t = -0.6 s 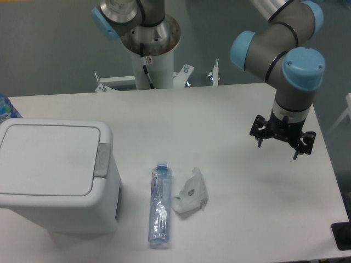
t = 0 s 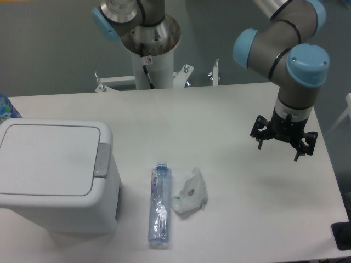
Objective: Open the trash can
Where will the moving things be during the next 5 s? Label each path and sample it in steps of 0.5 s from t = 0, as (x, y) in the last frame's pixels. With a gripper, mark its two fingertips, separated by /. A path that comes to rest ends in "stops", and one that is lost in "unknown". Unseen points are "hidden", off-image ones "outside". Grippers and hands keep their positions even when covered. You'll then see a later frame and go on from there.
white trash can lid: (48, 159) (48, 159) (48, 159) (48, 159) (48, 159) (48, 159) (48, 159) (48, 159) (48, 159) (22, 150) (6, 144)
gripper: (295, 156)/(262, 145) (289, 162)/(255, 157) (261, 182)/(225, 178) (203, 186)/(163, 179) (164, 169)/(123, 160) (149, 170)/(109, 160) (148, 171)/(108, 161) (148, 171)/(108, 161) (148, 172)/(108, 162) (148, 173)/(109, 163) (151, 172)/(111, 162)

